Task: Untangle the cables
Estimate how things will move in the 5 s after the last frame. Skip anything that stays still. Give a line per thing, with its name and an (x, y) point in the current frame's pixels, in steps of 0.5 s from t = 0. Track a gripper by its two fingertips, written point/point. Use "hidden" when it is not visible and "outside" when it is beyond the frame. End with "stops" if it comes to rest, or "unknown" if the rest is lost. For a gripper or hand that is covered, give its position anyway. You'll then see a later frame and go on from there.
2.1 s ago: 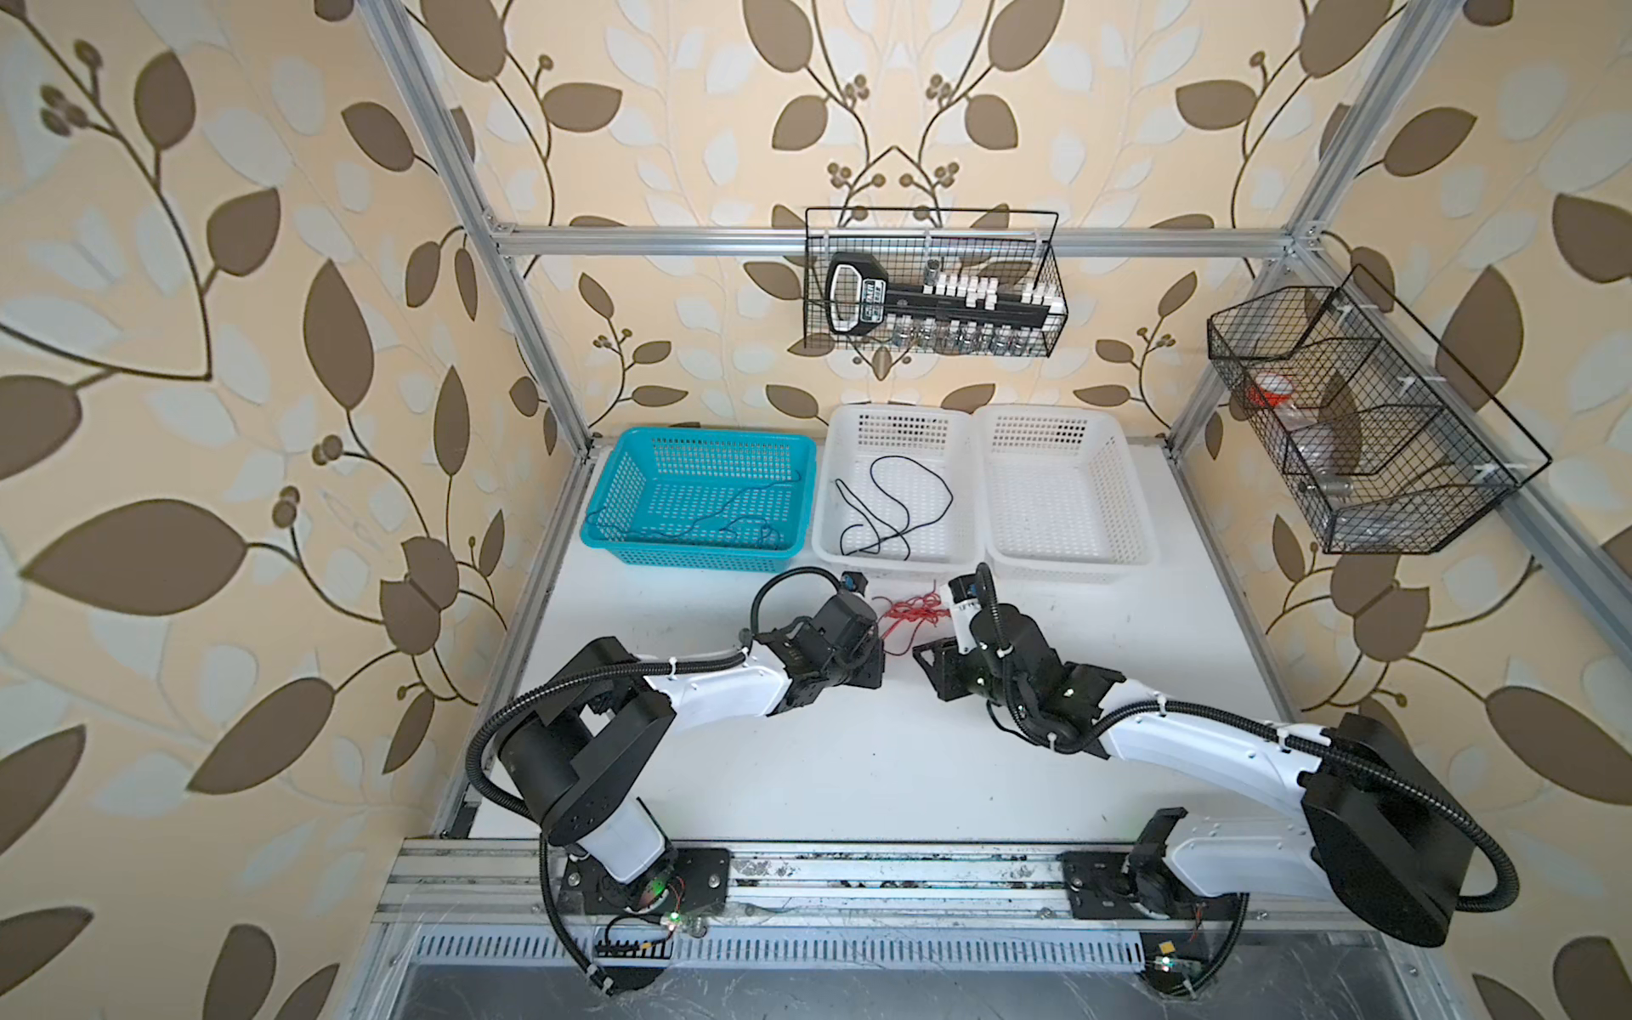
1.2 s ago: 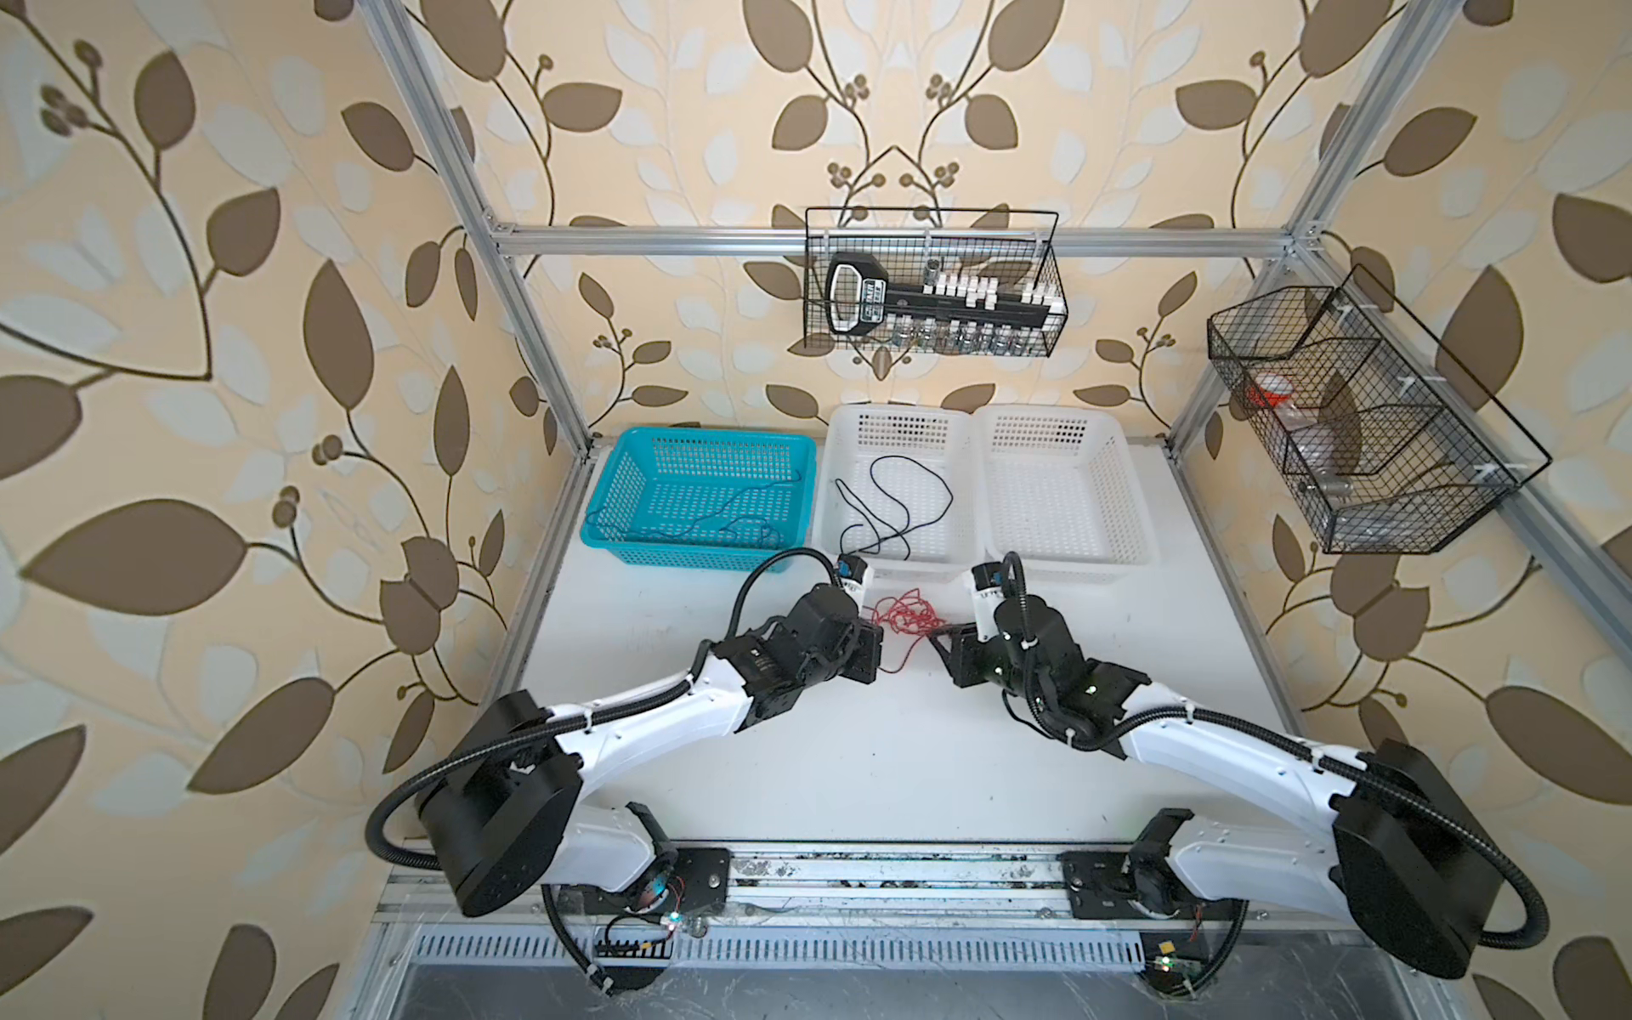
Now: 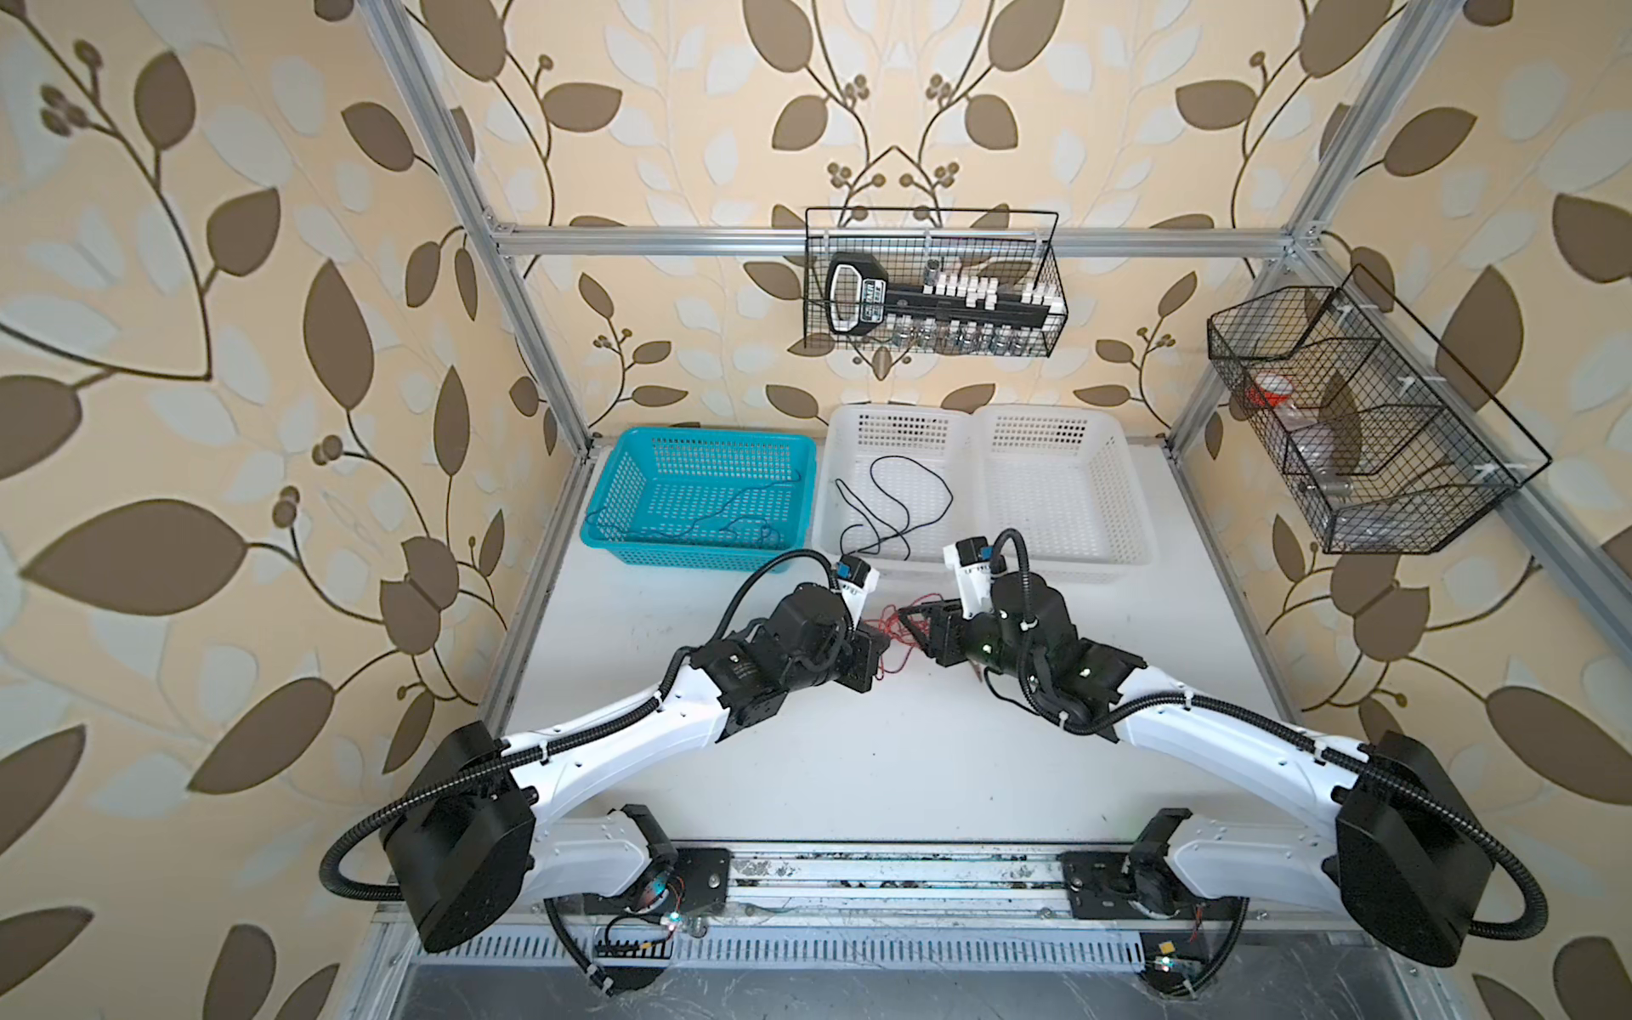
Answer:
red cable with alligator clip: (900, 635) (903, 639) (916, 646) (938, 654) (931, 661) (924, 655) (913, 648) (908, 653) stops
thin red cable: (908, 630) (911, 634) (925, 647) (954, 630) (957, 616) (962, 606) (949, 609) (942, 614) (935, 619) stops
bundled red cable: (900, 627) (902, 637) (921, 645) (946, 646) (941, 651) (936, 634) (918, 625) (911, 635) (904, 646) stops
left gripper: (887, 643)/(882, 637) (891, 648)/(886, 643) (882, 649)/(875, 644) (882, 648)/(859, 639) (913, 635)/(883, 623) (921, 616)/(906, 609) (908, 597)/(903, 594) (904, 602)/(899, 599) stops
right gripper: (898, 612)/(926, 604) (888, 601)/(903, 595) (911, 592)/(918, 586) (936, 562)/(942, 557) (932, 545)/(937, 540) (949, 537)/(954, 532) (956, 564)/(964, 558) (960, 587)/(978, 572) (963, 610)/(992, 586) (936, 616)/(964, 593) (918, 609)/(939, 593)

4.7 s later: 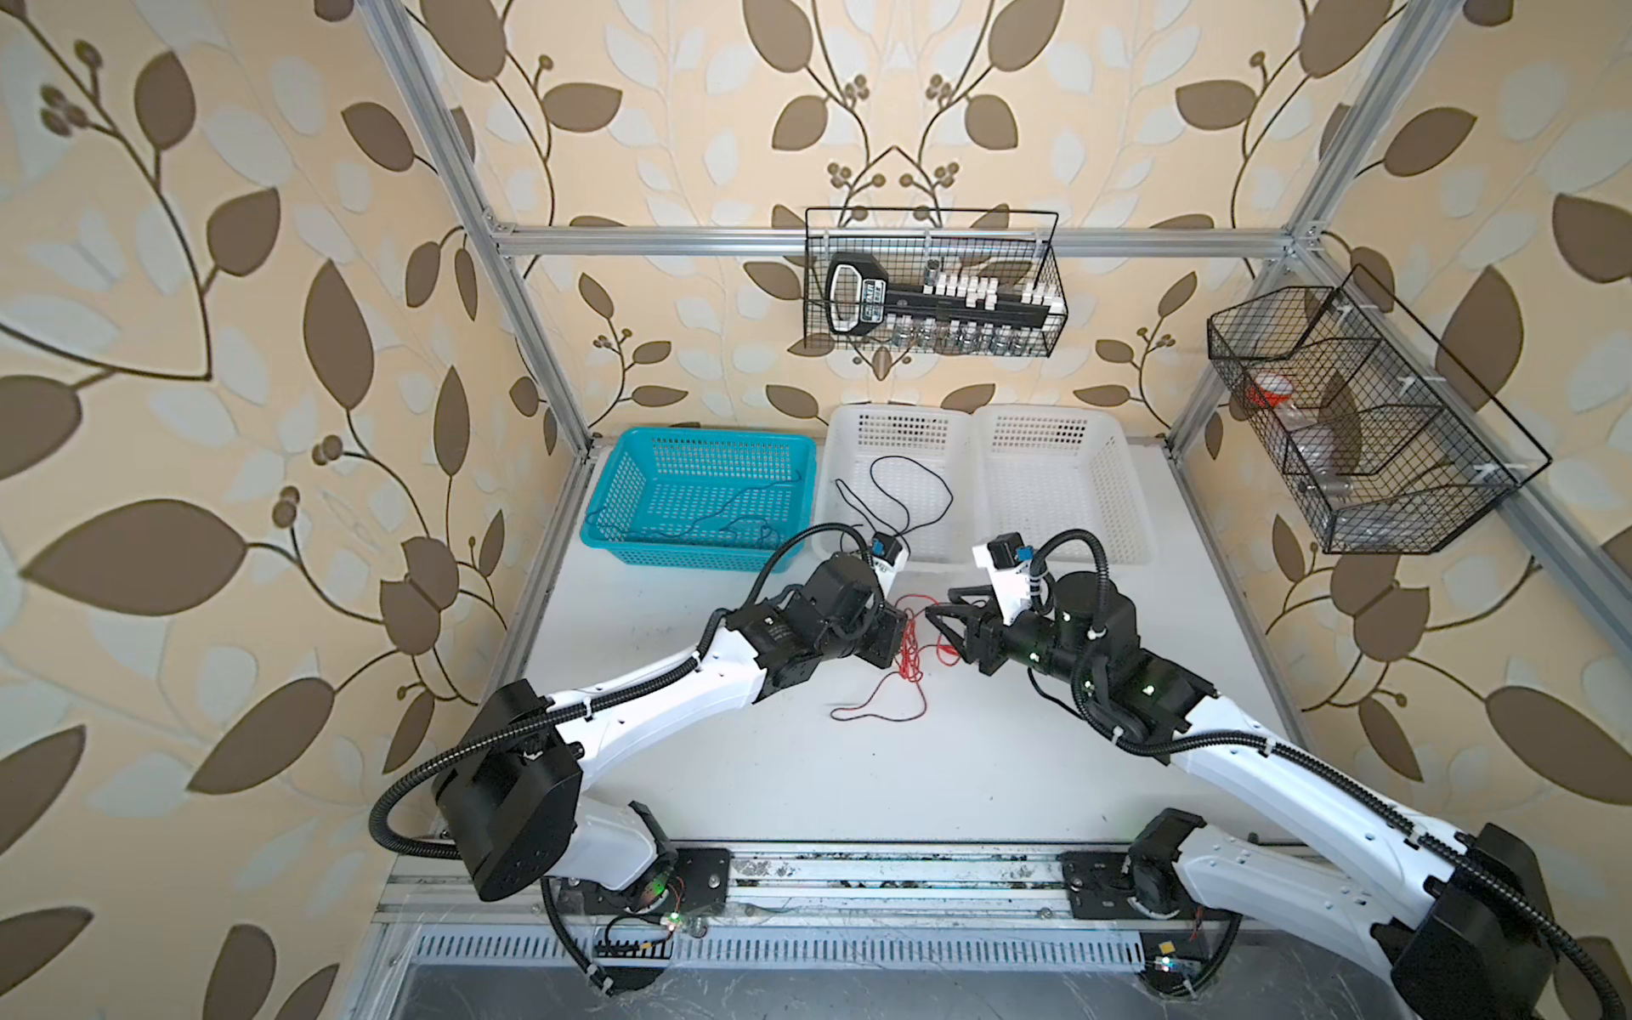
red cable with alligator clip: (900, 660) (900, 660) (906, 650) (928, 638) (938, 637) (934, 636) (917, 629) (869, 629) (805, 640) (799, 633) (841, 624)
thin red cable: (928, 625) (926, 625) (932, 619) (969, 591) (982, 584) (986, 582) (1022, 582) (1057, 614) (1104, 651) (1094, 664) (1071, 714)
bundled red cable: (908, 650) (908, 650) (908, 620) (941, 582) (956, 578) (954, 576) (973, 566) (1011, 587) (1080, 641) (1067, 642) (1052, 647)
left gripper: (905, 615)/(900, 609) (905, 615)/(900, 609) (903, 625)/(898, 620) (906, 635)/(894, 626) (925, 644)/(901, 629) (920, 645)/(898, 631) (883, 641)/(878, 635) (824, 632)/(819, 627) (775, 628)/(770, 623) (775, 622)/(770, 617) (819, 597)/(814, 592)
right gripper: (923, 612)/(949, 592) (915, 607)/(933, 594) (930, 591)/(937, 584) (974, 564)/(979, 557) (985, 556)/(990, 550) (992, 553)/(997, 548) (1041, 546)/(1047, 541) (1117, 564)/(1124, 558) (1129, 590)/(1137, 583) (1093, 593)/(1101, 587) (1010, 605)/(1036, 590)

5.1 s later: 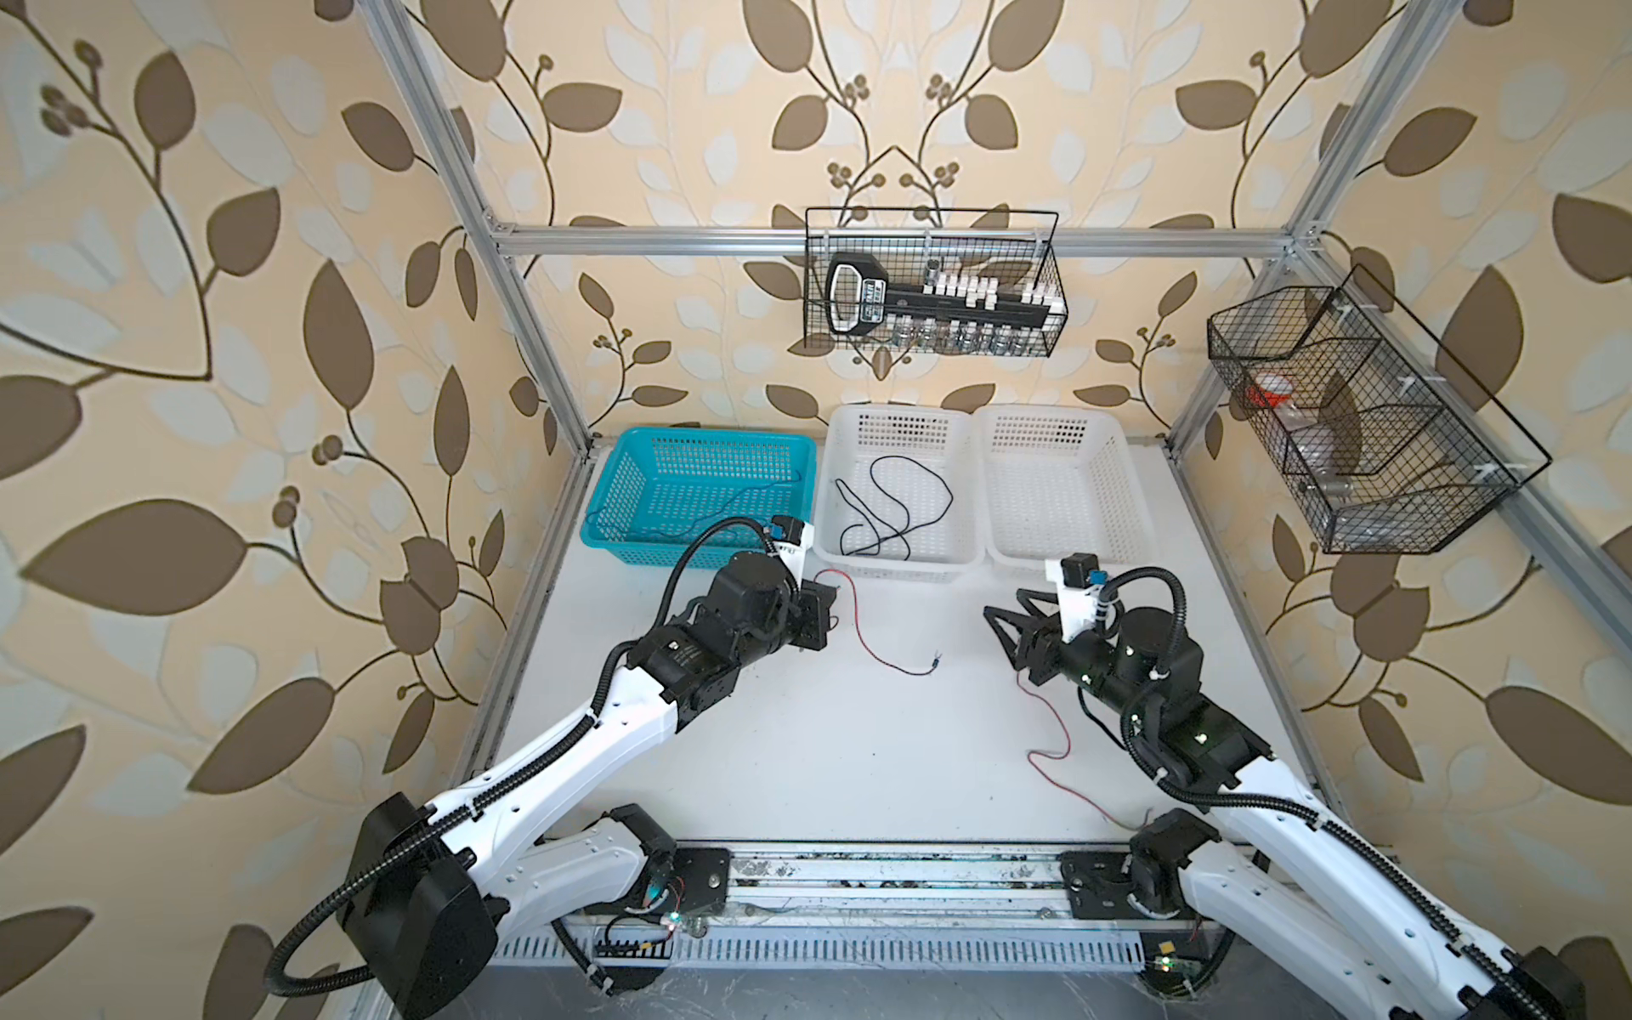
red cable with alligator clip: (854, 622) (873, 610) (887, 584) (884, 592) (893, 585) (966, 541) (1061, 473) (1053, 470) (1039, 490) (1036, 520) (1039, 539)
left gripper: (834, 589)/(829, 584) (876, 583)/(871, 577) (898, 564)/(893, 558) (902, 563)/(897, 558) (903, 557)/(888, 549) (905, 562)/(864, 550) (889, 575)/(849, 564) (886, 589)/(849, 577) (891, 605)/(859, 592) (914, 624)/(889, 608) (932, 632)/(910, 615)
right gripper: (984, 609)/(1017, 592) (907, 646)/(941, 605) (866, 658)/(901, 607) (848, 628)/(879, 604) (876, 600)/(885, 593) (955, 541)/(963, 536) (1050, 463)/(1057, 458) (1047, 458)/(1054, 453) (1038, 480)/(1047, 475) (1035, 486)/(1053, 481) (1032, 515)/(1056, 508)

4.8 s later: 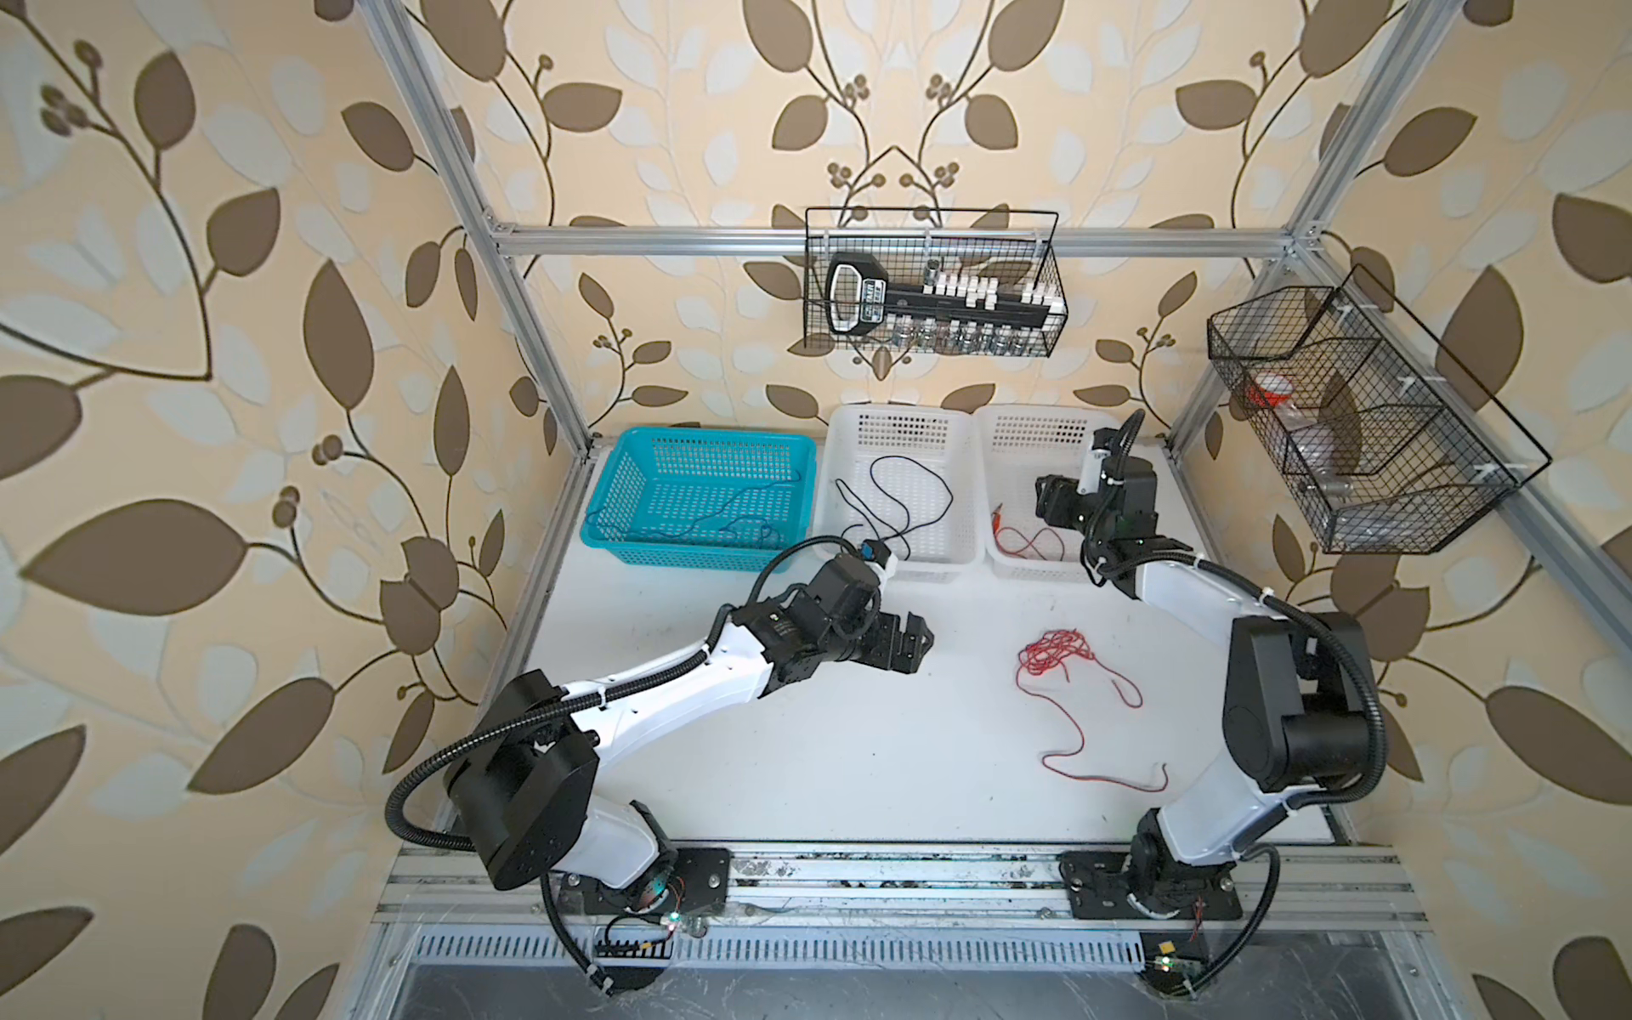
thin red cable: (1086, 727) (1086, 727) (1086, 727) (1086, 727) (1080, 735) (1040, 711) (987, 679) (959, 667) (951, 664) (951, 661) (976, 642)
bundled red cable: (1053, 653) (1053, 653) (1053, 653) (1053, 653) hidden hidden (908, 615) (896, 611) (884, 608) (888, 613) (866, 619)
left gripper: (933, 632)/(910, 615) (930, 632)/(909, 615) (926, 632)/(906, 615) (923, 634)/(901, 616) (921, 635)/(898, 617) (909, 630)/(884, 615) (892, 626)/(869, 613) (883, 620)/(864, 609) (878, 609)/(860, 601) (867, 601)/(859, 597) (842, 611)/(837, 607)
right gripper: (1035, 482)/(1061, 477) (1027, 554)/(1051, 544) (1016, 625)/(1038, 609) (1010, 678)/(1028, 657) (1006, 681)/(1016, 669) (978, 648)/(986, 640) (935, 621)/(941, 614) (908, 613)/(913, 607) (901, 612)/(906, 607) (906, 606)/(911, 601) (967, 588)/(972, 583)

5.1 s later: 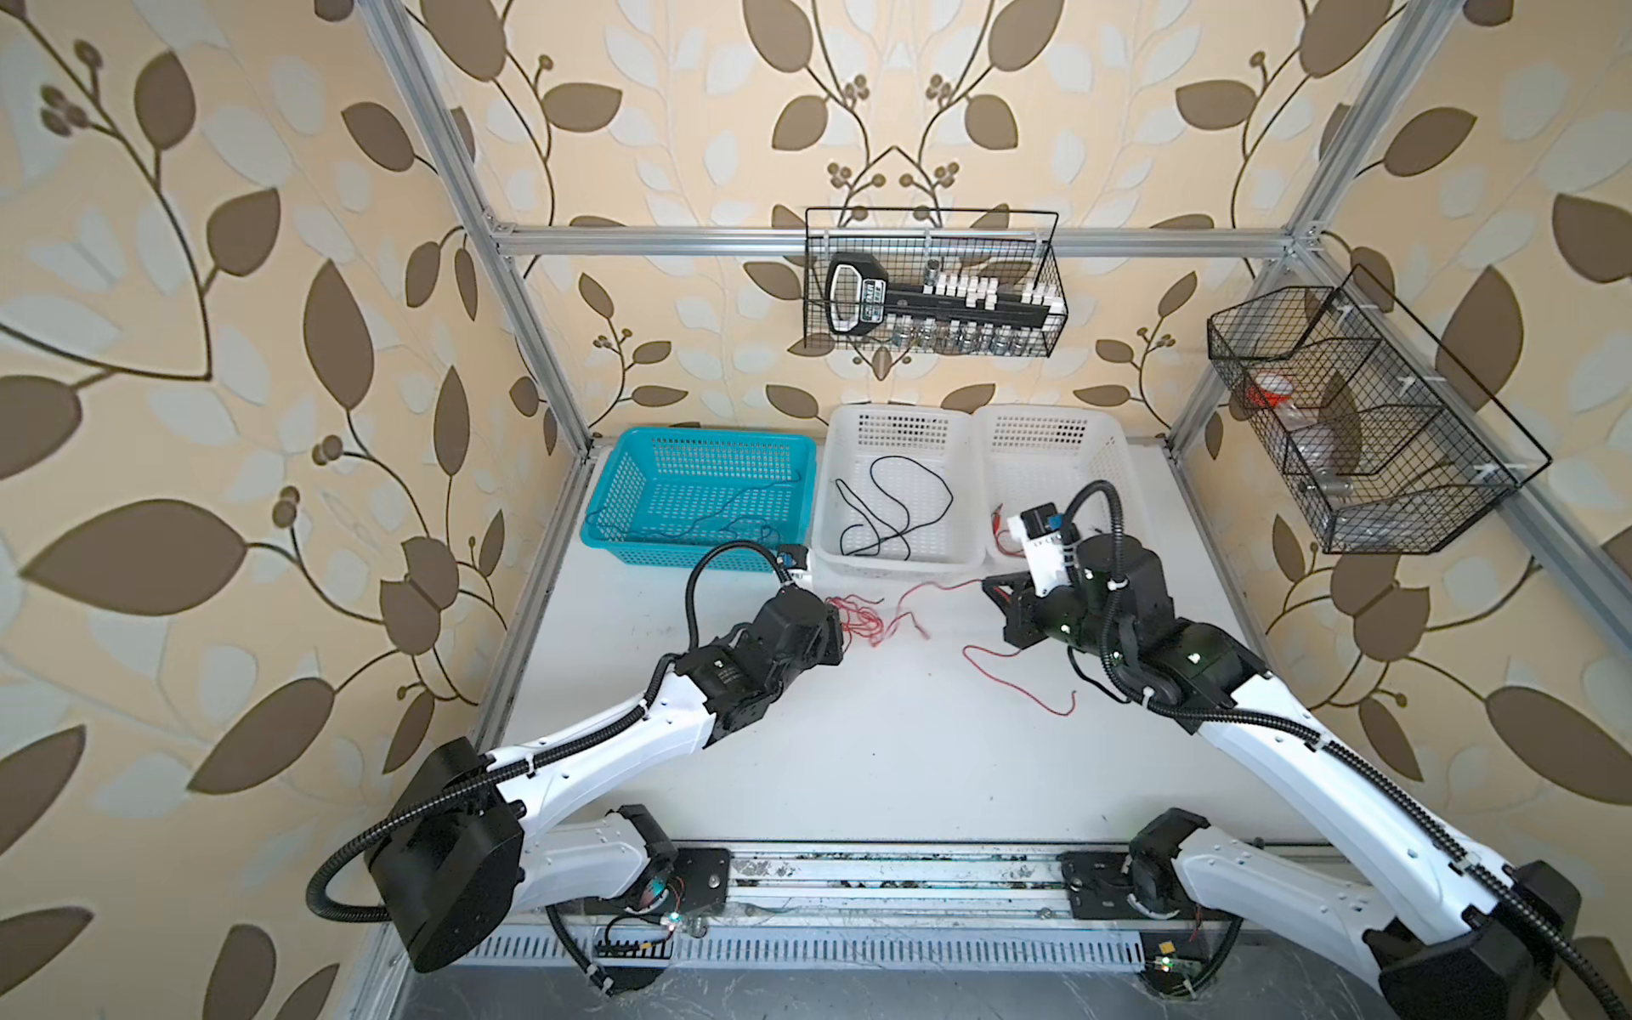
thin red cable: (982, 637) (1048, 646) (1047, 605) (1057, 545) (1054, 526) stops
bundled red cable: (859, 620) (821, 632) (828, 637) (846, 644) (862, 650) (867, 655) (871, 649) (874, 646) (885, 639) stops
left gripper: (836, 615)/(831, 609) (807, 623)/(802, 618) (811, 621)/(806, 616) (824, 622)/(819, 617) (837, 627)/(832, 621) (843, 630)/(838, 624) (848, 628)/(843, 623) (851, 625)/(846, 620) (864, 623)/(859, 618) stops
right gripper: (982, 584)/(987, 579) (1037, 582)/(1042, 577) (1036, 537)/(1041, 531) (1047, 468)/(1052, 463) (1035, 478)/(1043, 473) (1026, 482)/(1043, 477) (1010, 500)/(1034, 495) (935, 581)/(964, 564) (885, 640)/(914, 614) (877, 648)/(899, 624) (884, 640)/(899, 625)

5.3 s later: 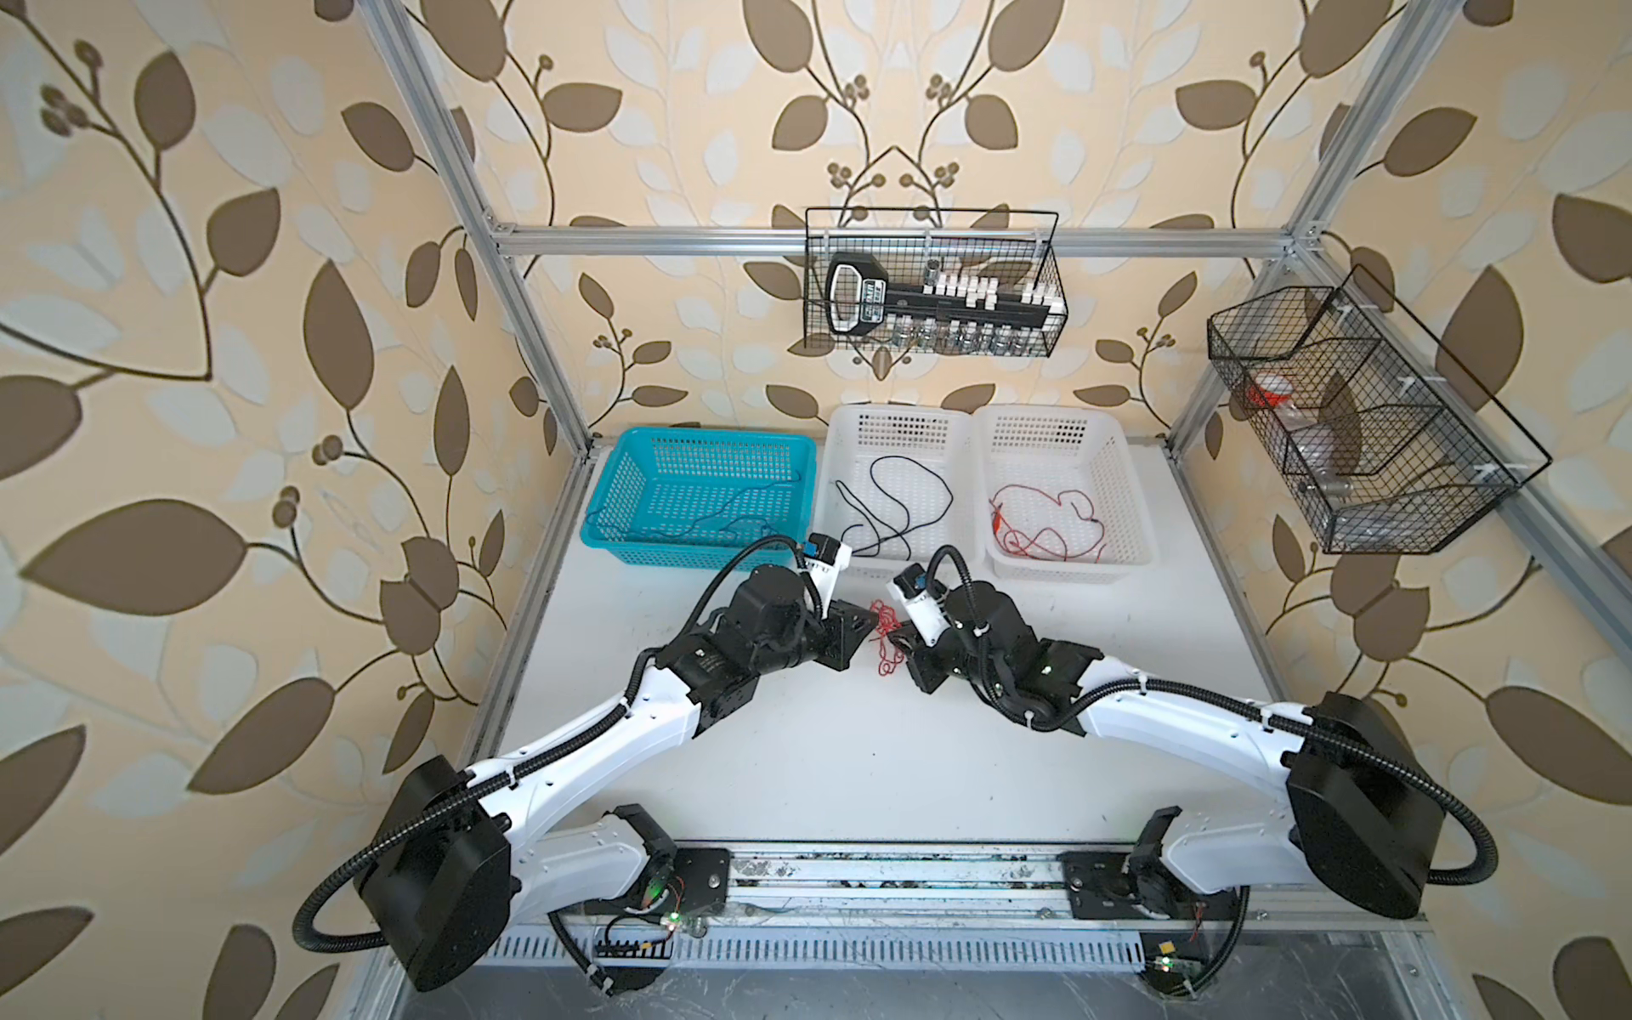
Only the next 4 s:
bundled red cable: (887, 637) (929, 600) (1040, 515) (1035, 518) (1033, 522) stops
left gripper: (877, 617)/(872, 612) (897, 627)/(859, 610) (870, 622)/(835, 615) (839, 617)/(811, 615) (769, 622)/(739, 620) (700, 627)/(666, 626) (630, 632)/(594, 632) (633, 616)/(599, 618) (635, 607)/(602, 609)
right gripper: (890, 635)/(900, 625) (931, 603)/(939, 596) (1040, 523)/(1048, 517) (1035, 523)/(1053, 515) (1046, 547)/(1071, 542) (1056, 570)/(1089, 569) (1066, 594)/(1107, 597) stops

